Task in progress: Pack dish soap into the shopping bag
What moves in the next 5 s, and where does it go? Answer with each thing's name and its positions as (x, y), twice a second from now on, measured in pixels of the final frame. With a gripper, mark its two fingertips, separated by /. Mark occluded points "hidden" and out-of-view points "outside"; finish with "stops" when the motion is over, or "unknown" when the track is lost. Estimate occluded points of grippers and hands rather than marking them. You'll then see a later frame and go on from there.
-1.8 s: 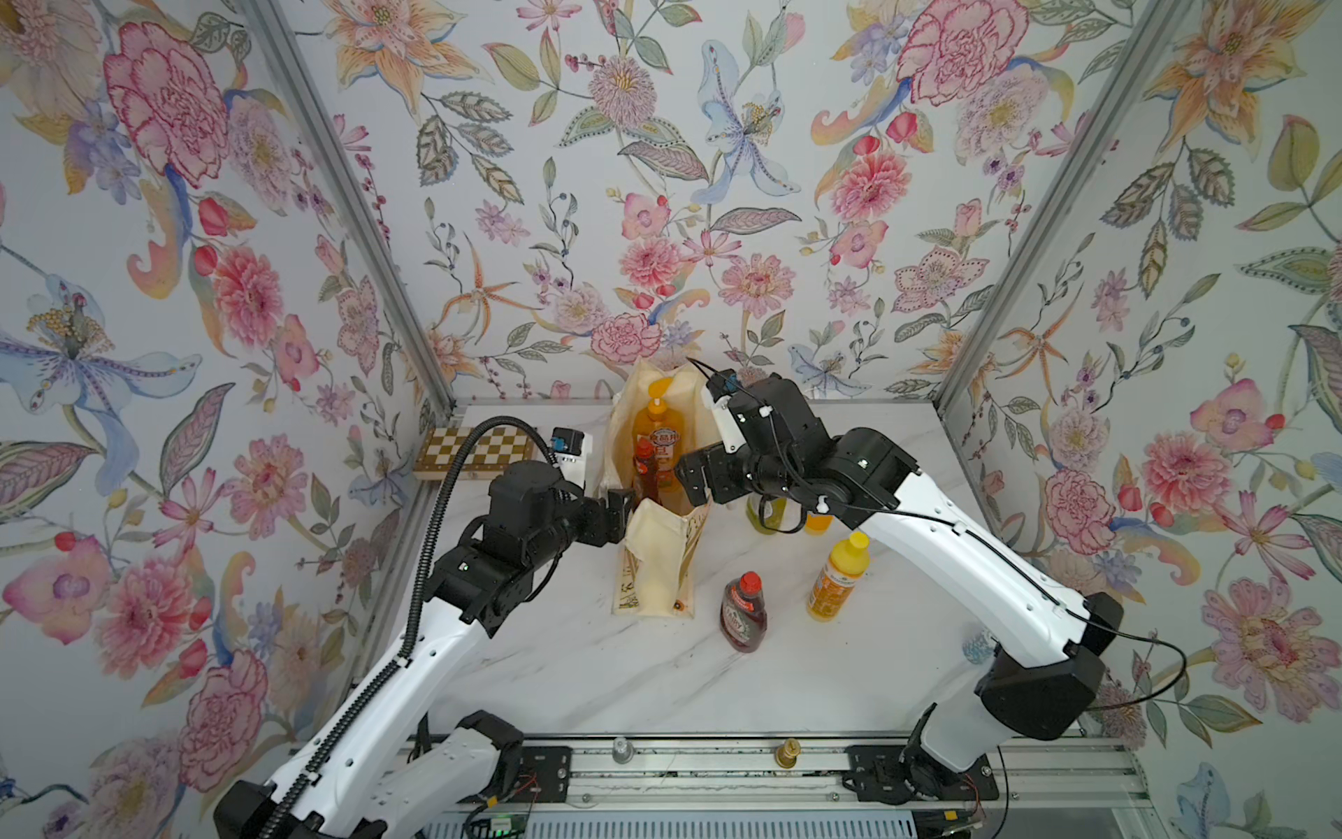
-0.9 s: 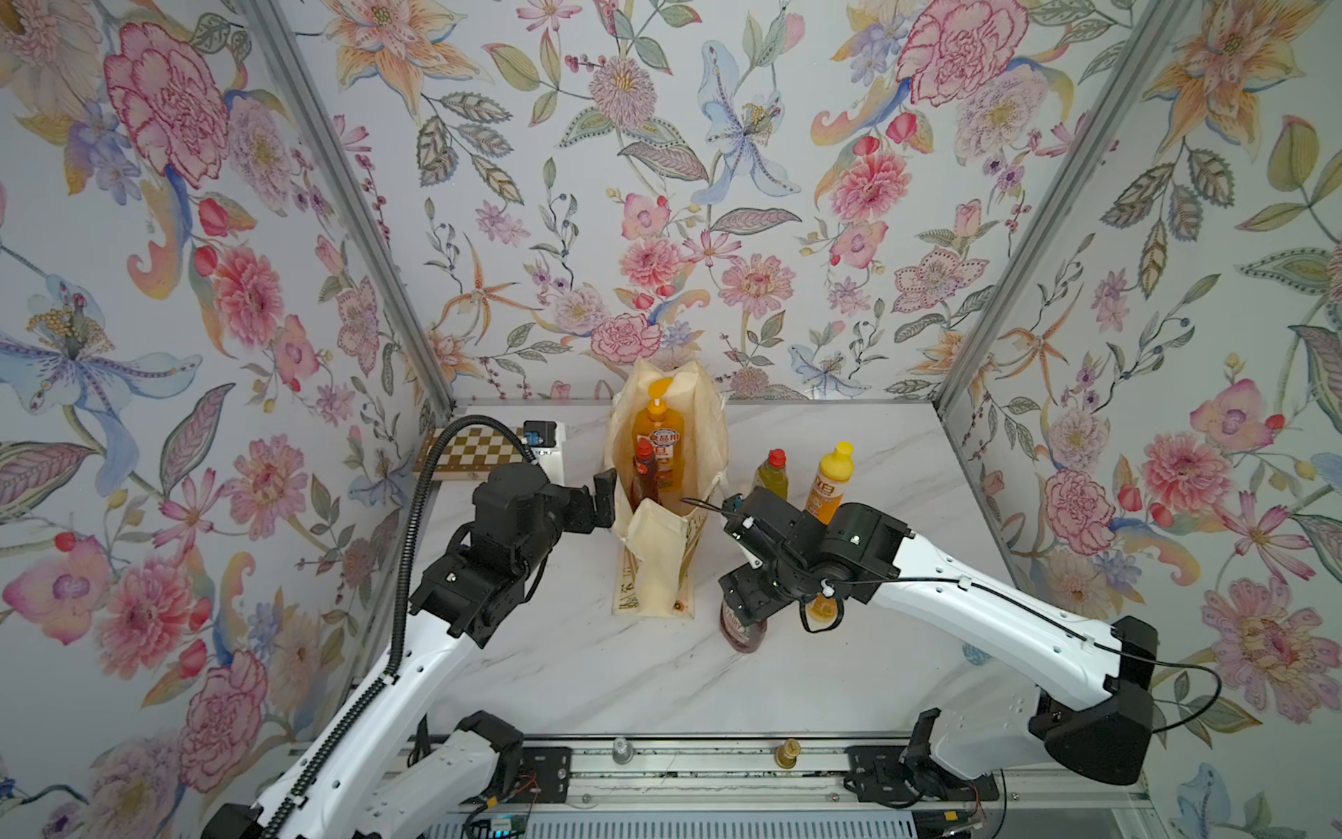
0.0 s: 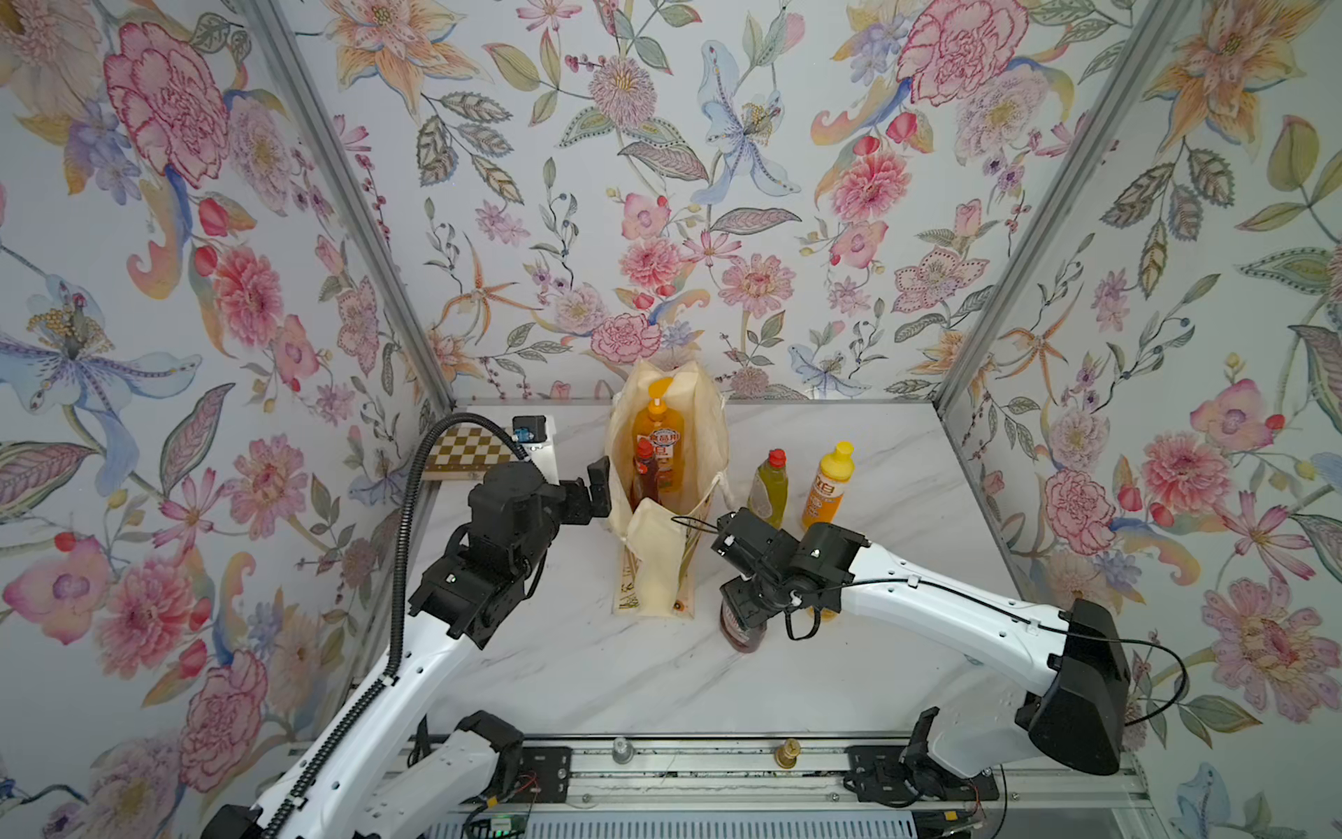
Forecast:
wide dark red soap bottle: (742, 612) (742, 612) (742, 612) (742, 612) (742, 612) (739, 609) (735, 608) (734, 607) (735, 605) (740, 598) (755, 558)
robot's left gripper: (545, 459)/(607, 460) (546, 459)/(607, 460) (547, 460)/(609, 461) (548, 460)/(610, 461) (554, 462)/(614, 463) (571, 474)/(628, 477) (573, 475)/(630, 478) (577, 476)/(633, 479) (579, 475)/(635, 478) (586, 486)/(641, 492) (598, 498)/(650, 507)
robot's right gripper: (733, 607)/(765, 588) (723, 597)/(754, 581) (723, 599)/(754, 582) (726, 606)/(757, 587) (727, 604)/(754, 587) (729, 606)/(754, 591) (717, 599)/(751, 581) (720, 587)/(752, 575) (720, 584)/(745, 575) (725, 584)/(745, 577) (742, 536)/(764, 529)

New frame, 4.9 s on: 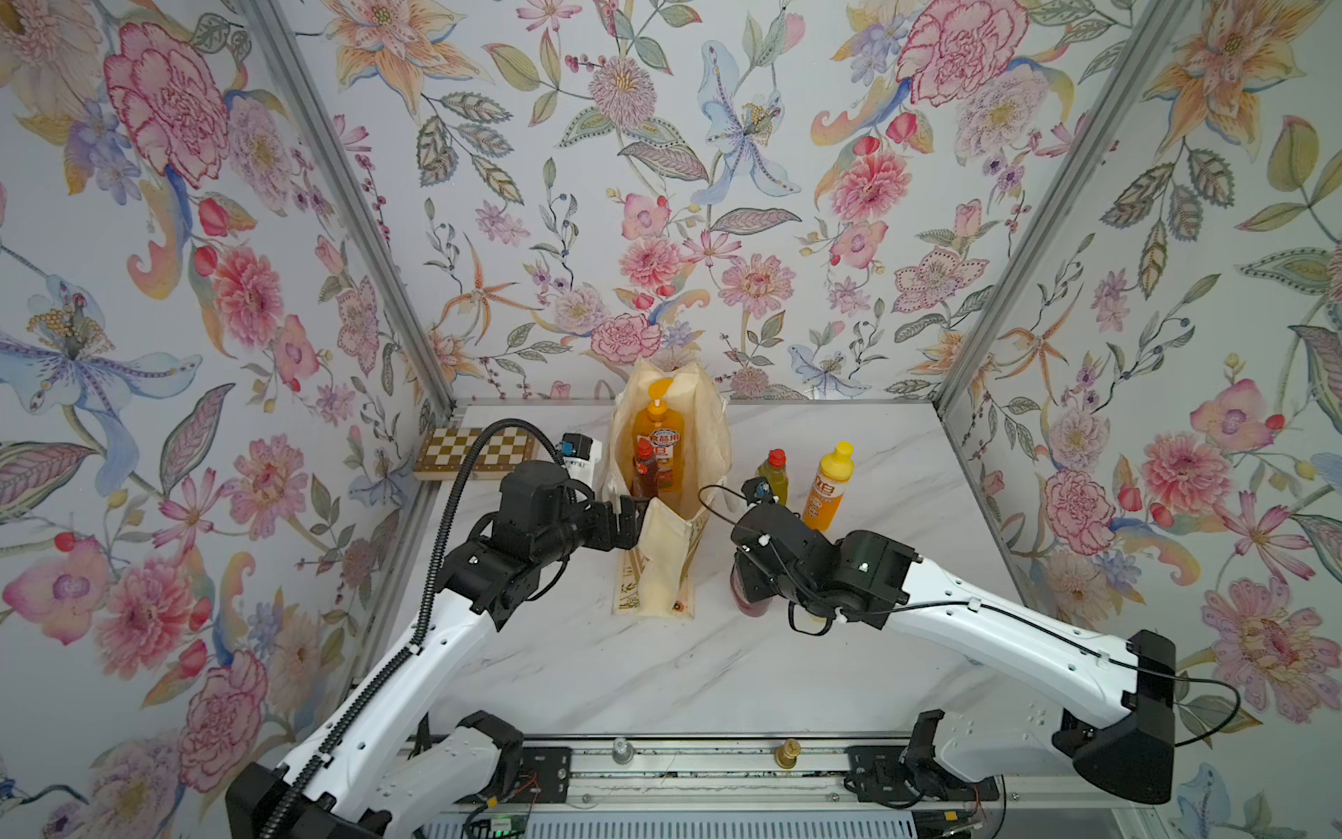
wide dark red soap bottle: (755, 581) (757, 468) (718, 444) (679, 464) (673, 485) stops
robot's left gripper: (597, 496)/(649, 504) (598, 500)/(650, 511) (598, 499)/(650, 511) (595, 495)/(640, 503) (607, 500)/(613, 501) (594, 498)/(609, 501) (581, 484)/(628, 491) (598, 486)/(650, 500) (599, 453)/(646, 504) (639, 487)/(658, 532) (645, 526)/(646, 529)
robot's right gripper: (741, 557)/(762, 551) (755, 445)/(778, 438) (709, 395)/(730, 389) (658, 440)/(679, 431) (673, 477)/(693, 469) (696, 479)/(716, 473) (691, 481)/(711, 475) (683, 476)/(703, 470) stops

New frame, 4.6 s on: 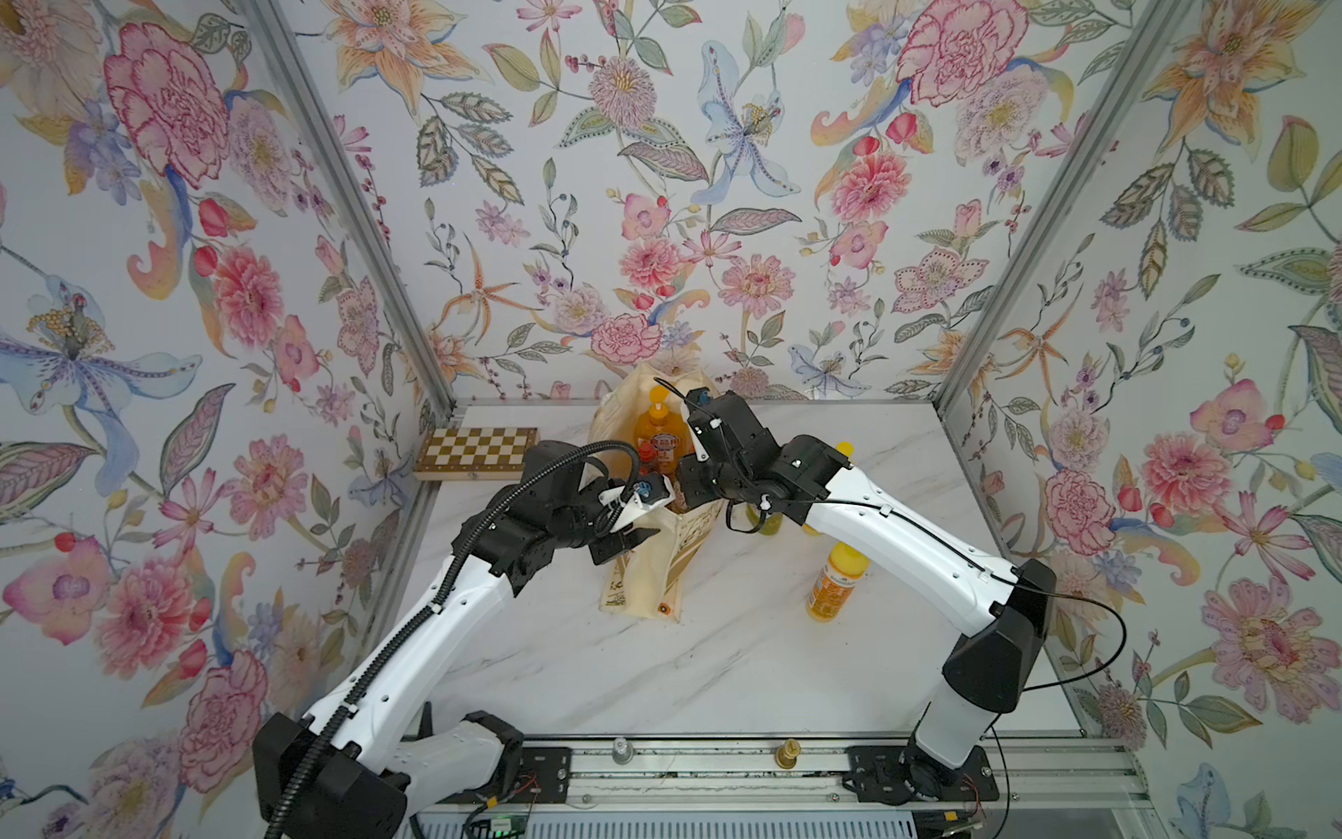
robot's left gripper: (645, 499)/(656, 530) (645, 530)/(646, 533) (651, 538)/(651, 541) (652, 538)/(652, 541) (650, 541)/(651, 543) (648, 544)/(649, 546) (642, 537)/(642, 540) (639, 538)/(639, 541) (639, 538)/(639, 541) (638, 531)/(640, 546) (641, 520)/(645, 548)
robot's right gripper: (679, 472)/(698, 467) (678, 467)/(697, 462) (666, 440)/(685, 436) (661, 445)/(680, 442) (666, 455)/(684, 454) stops

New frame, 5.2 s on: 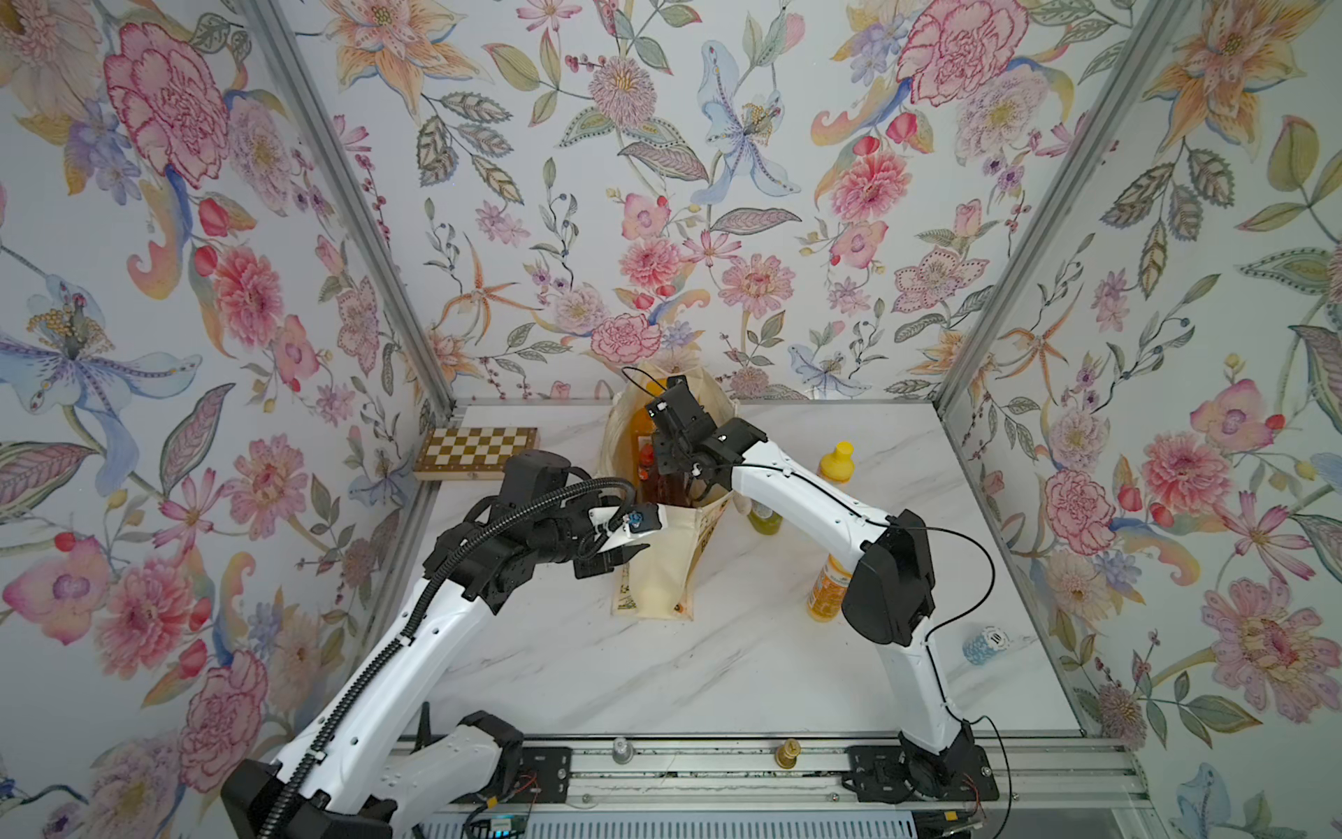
green soap bottle: (767, 493) (767, 493) (767, 493) (767, 493) (767, 493) (767, 493) (767, 493) (767, 493) (765, 494) (760, 497) (768, 445)
slim red soap bottle: (646, 480) (635, 485) (625, 489) (618, 489) stops
robot's left gripper: (641, 515)/(646, 544) (643, 524)/(645, 534) (649, 531)/(650, 535) (646, 529)/(648, 549) (633, 489)/(648, 543) (570, 415)/(630, 462) (535, 411)/(604, 426) (531, 440)/(589, 443) (549, 446)/(584, 448) (556, 449)/(581, 451) (569, 451)/(571, 451)
robot's right gripper: (663, 447)/(693, 442) (657, 434)/(691, 427) (678, 398)/(721, 391) (730, 422)/(775, 417) (751, 431)/(796, 427) (755, 450)/(797, 447) (760, 467)/(798, 461) (756, 476)/(788, 468) (765, 476)/(780, 471) (756, 479)/(771, 474) (772, 428)/(790, 421)

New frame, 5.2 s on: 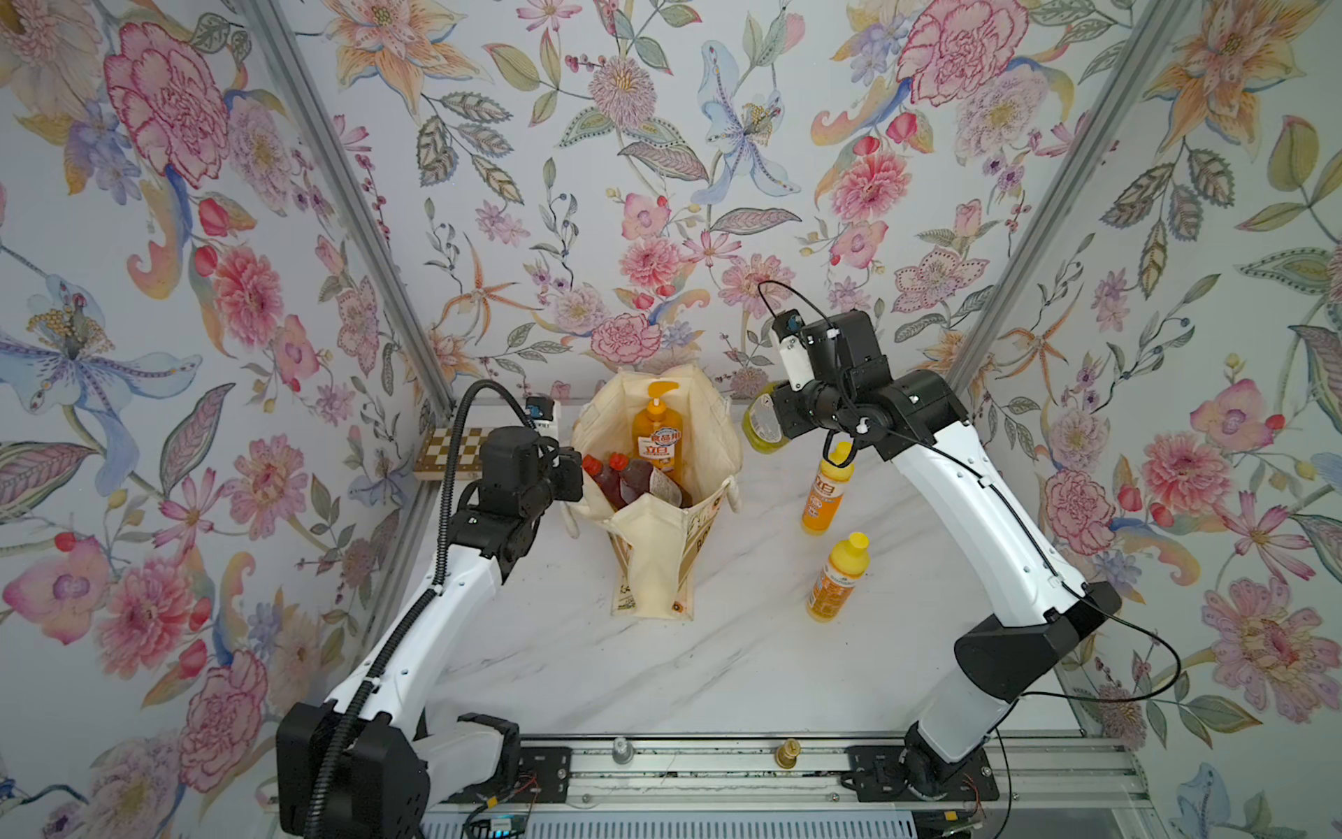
cream shopping bag: (656, 491) (656, 491) (652, 489) (643, 487) (636, 487) stops
green soap bottle: (774, 415) (735, 396) (684, 433) (662, 460) (653, 469) (652, 470) (647, 477) (643, 488) stops
robot's left gripper: (570, 451)/(571, 451) (571, 449)/(572, 449) (573, 440)/(575, 440) (570, 421)/(572, 422) (557, 411)/(573, 414) (504, 432)/(562, 426) (530, 489)/(580, 468) (546, 502)/(592, 479) (551, 501)/(596, 479) (557, 503)/(592, 486) (570, 518)/(601, 511)
robot's right gripper: (776, 399)/(795, 391) (756, 364)/(773, 353) (674, 423)/(686, 409) (658, 446)/(669, 432) (640, 469)/(651, 455) (638, 472)/(649, 460) (634, 481)/(645, 468) (632, 493)/(643, 480) (626, 506)/(637, 492) (623, 510)/(635, 496) (633, 499)/(646, 486)

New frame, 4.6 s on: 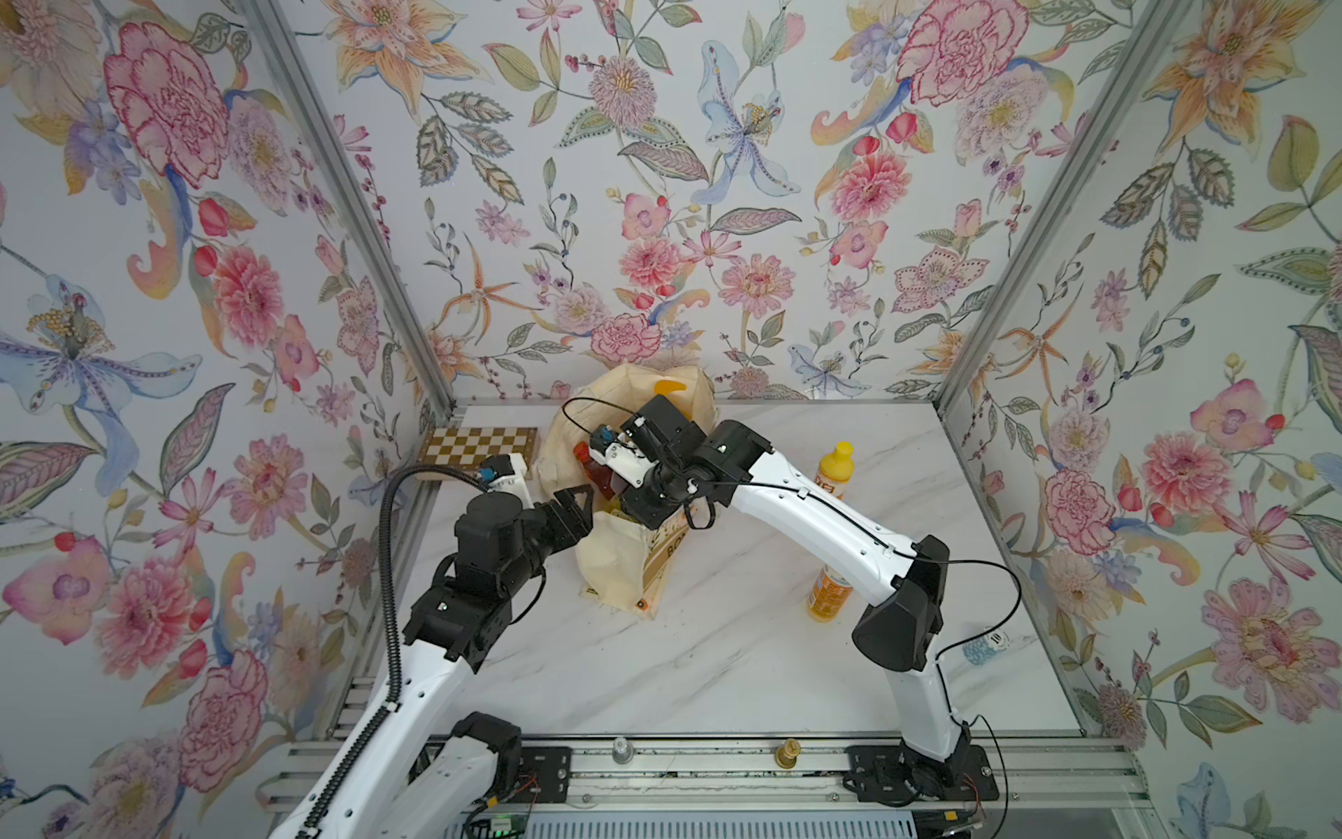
cream shopping bag: (627, 487) (631, 488) (634, 490) (636, 490) (640, 489) (649, 487) stops
green soap bottle: (637, 497) (644, 496) (650, 494) (649, 497) (648, 502) (654, 505) (664, 505) (674, 505) (670, 510) (662, 515) (661, 516)
slim red soap bottle: (600, 476) (601, 476) (603, 477) (605, 478) (610, 478) (619, 478) stops
robot's left gripper: (558, 504)/(591, 489) (569, 519)/(600, 513) (577, 518)/(602, 518) (597, 523)/(601, 524) (604, 526)/(608, 527) (616, 531)/(620, 532) stops
robot's right gripper: (624, 509)/(635, 495) (636, 497)/(648, 484) (643, 488)/(656, 476) (643, 488)/(654, 476) (635, 499)/(646, 486) (640, 498)/(650, 485) (656, 496)/(667, 484) (673, 494)/(685, 482) (655, 509)/(666, 497) (640, 521)/(651, 509) (636, 515)/(647, 503)

